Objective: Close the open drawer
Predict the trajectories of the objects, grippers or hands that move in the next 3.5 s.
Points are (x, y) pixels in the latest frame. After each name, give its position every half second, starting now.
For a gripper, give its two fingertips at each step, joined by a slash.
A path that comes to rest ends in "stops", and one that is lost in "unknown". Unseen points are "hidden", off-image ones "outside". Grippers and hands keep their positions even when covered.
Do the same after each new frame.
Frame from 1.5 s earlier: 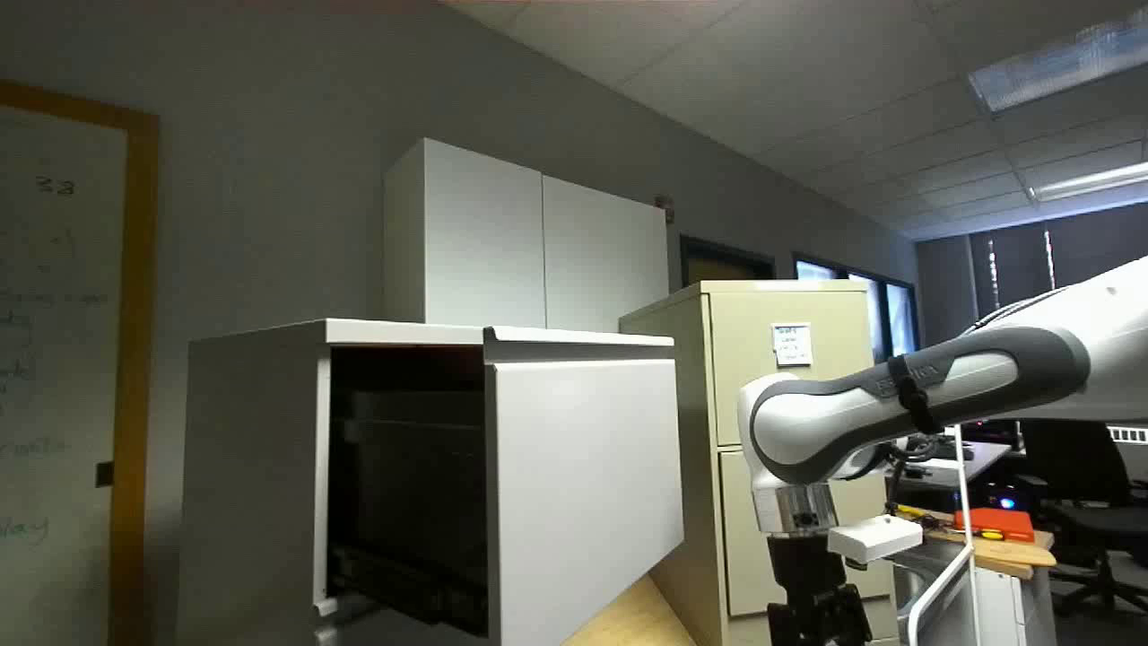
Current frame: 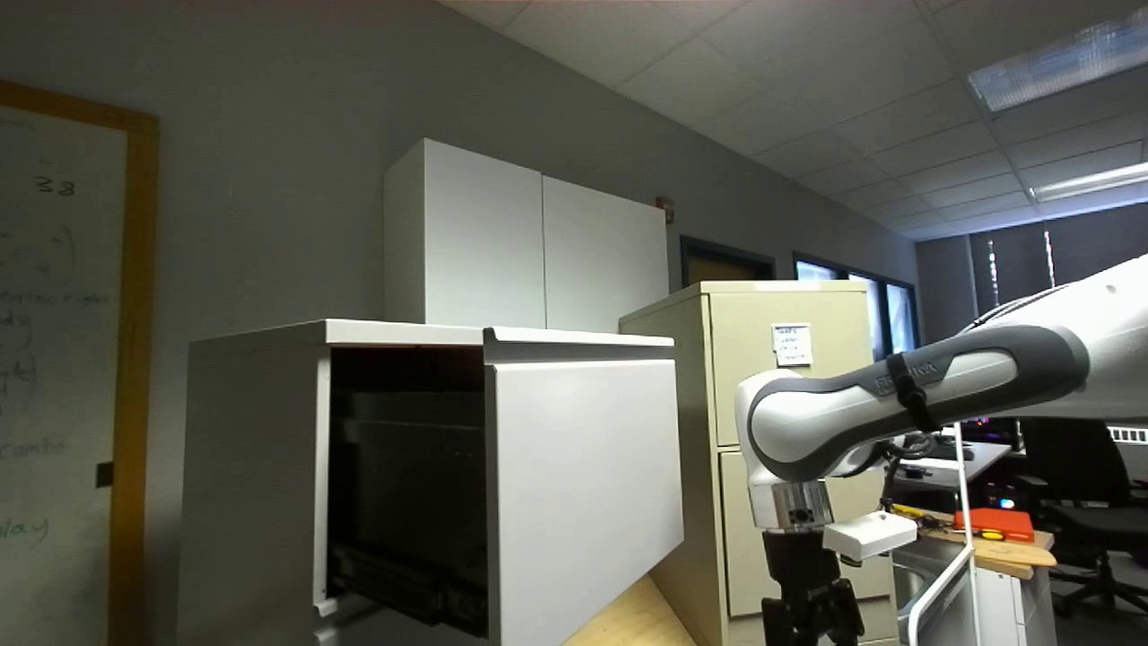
light gray cabinet drawer: (511, 476) (511, 476) (511, 476) (499, 474) (485, 472) (466, 469) (447, 466) (427, 462)
gripper: outside (783, 603)/(747, 621) (691, 518)/(680, 519) (648, 476)/(645, 476) (599, 445)/(597, 444) (508, 416)/(506, 414) (467, 406)/(465, 405) (461, 402)/(459, 401)

